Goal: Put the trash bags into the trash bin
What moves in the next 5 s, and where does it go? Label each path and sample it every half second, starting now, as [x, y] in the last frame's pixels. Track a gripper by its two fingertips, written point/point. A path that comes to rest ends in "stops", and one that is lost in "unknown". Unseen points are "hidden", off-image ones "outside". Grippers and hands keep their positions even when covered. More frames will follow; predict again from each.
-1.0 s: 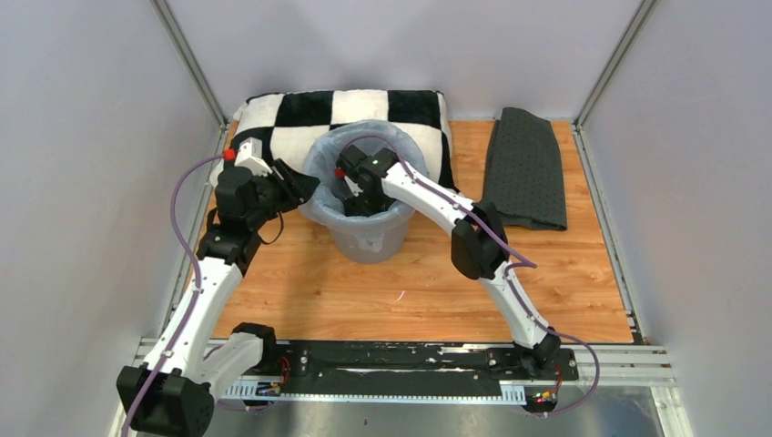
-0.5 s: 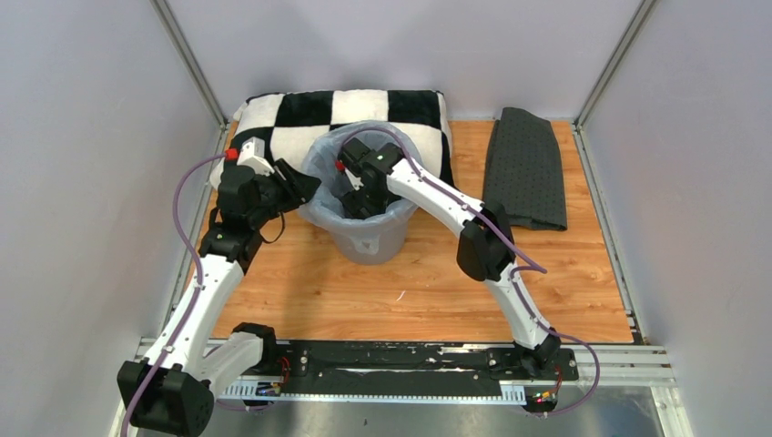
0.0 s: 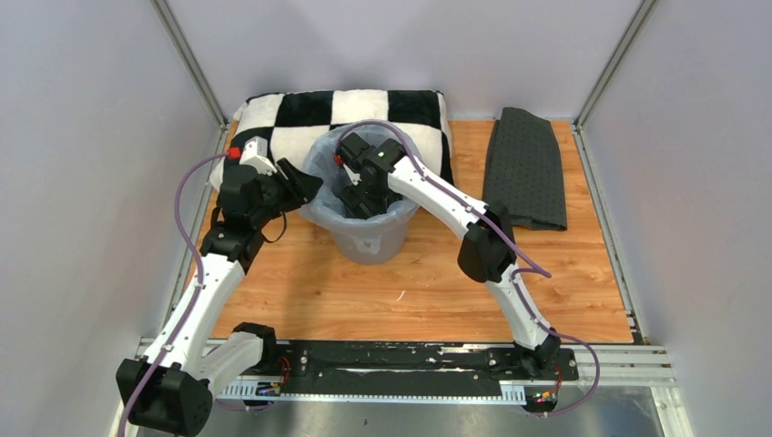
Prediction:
robot's left gripper: [309, 185]/[322, 180] [310, 185]/[322, 180] [310, 183]/[322, 179] [310, 184]/[323, 179] [311, 184]/[324, 180] [311, 184]/[324, 180] [311, 184]/[324, 180] [311, 184]/[324, 179] [311, 184]/[324, 179] [308, 184]/[323, 179] [294, 167]/[322, 159]
robot's right gripper: [371, 226]/[394, 207] [374, 224]/[394, 207] [380, 221]/[400, 207] [366, 219]/[387, 205] [363, 221]/[384, 207] [363, 216]/[382, 204] [358, 202]/[376, 191] [368, 171]/[375, 167] [394, 168]/[400, 165] [377, 162]/[385, 159] [368, 154]/[382, 149]

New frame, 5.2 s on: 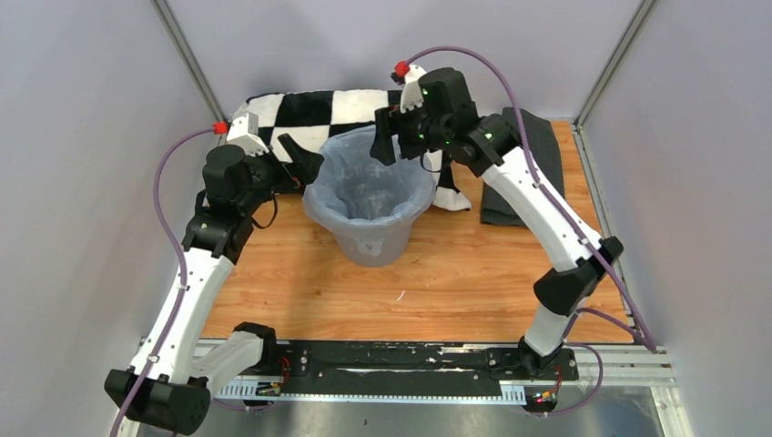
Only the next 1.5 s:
robot's left gripper: [290, 164]/[322, 156] [275, 181]/[310, 179] [276, 218]/[310, 219] [278, 226]/[312, 227]
robot's right gripper: [371, 152]/[396, 142] [418, 173]/[454, 161] [454, 202]/[492, 192] [457, 204]/[495, 195]

